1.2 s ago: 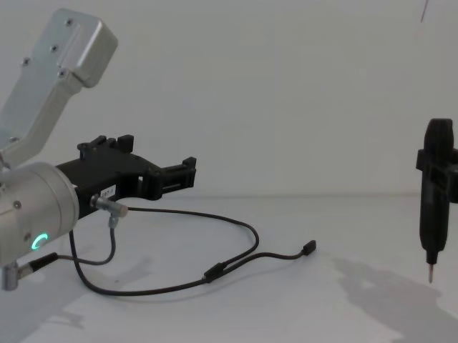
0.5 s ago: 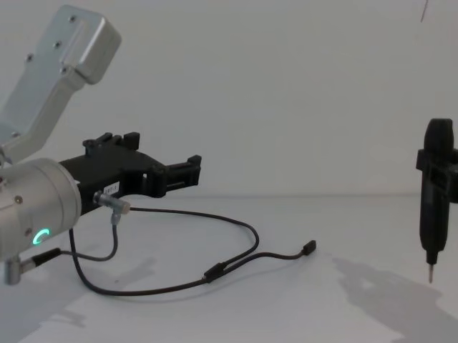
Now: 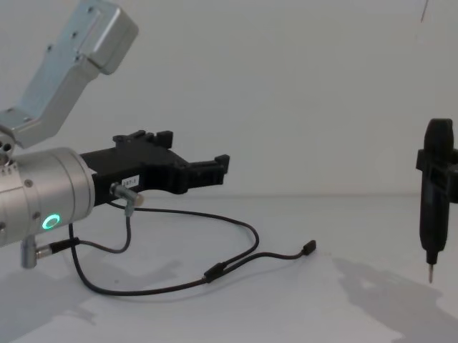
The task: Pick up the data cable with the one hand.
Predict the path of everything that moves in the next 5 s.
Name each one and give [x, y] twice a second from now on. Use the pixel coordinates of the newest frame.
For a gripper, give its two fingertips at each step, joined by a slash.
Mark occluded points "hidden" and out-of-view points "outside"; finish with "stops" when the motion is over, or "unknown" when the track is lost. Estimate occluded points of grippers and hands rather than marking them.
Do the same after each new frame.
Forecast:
black data cable: [180, 247] [180, 247] [180, 247] [180, 247] [180, 247] [180, 247] [180, 247] [180, 246] [182, 239] [186, 230] [191, 222]
left gripper: [224, 163]/[167, 139] [246, 189]/[197, 163] [250, 230]/[211, 200] [250, 260]/[215, 227] [263, 279]/[225, 244] [271, 286]/[232, 252] [268, 274]/[235, 249] [259, 257]/[247, 247] [260, 233]/[256, 229] [269, 203]/[264, 200] [267, 181]/[264, 178]

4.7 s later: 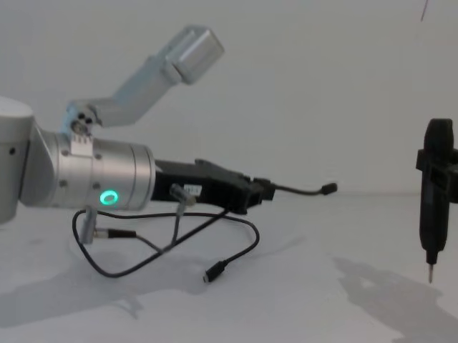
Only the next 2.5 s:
black voltage tester pen: [436, 193] [436, 193] [434, 188] [403, 149] [372, 123] [354, 111]
left gripper: [272, 191]/[268, 188] [264, 174]/[261, 171] [254, 177]/[252, 172] [249, 180]/[247, 175] stops
right gripper: [422, 160]/[442, 159] [422, 160]/[442, 159] [421, 155]/[441, 154] [394, 115]/[415, 116] [366, 89]/[386, 92] [349, 77]/[369, 81]

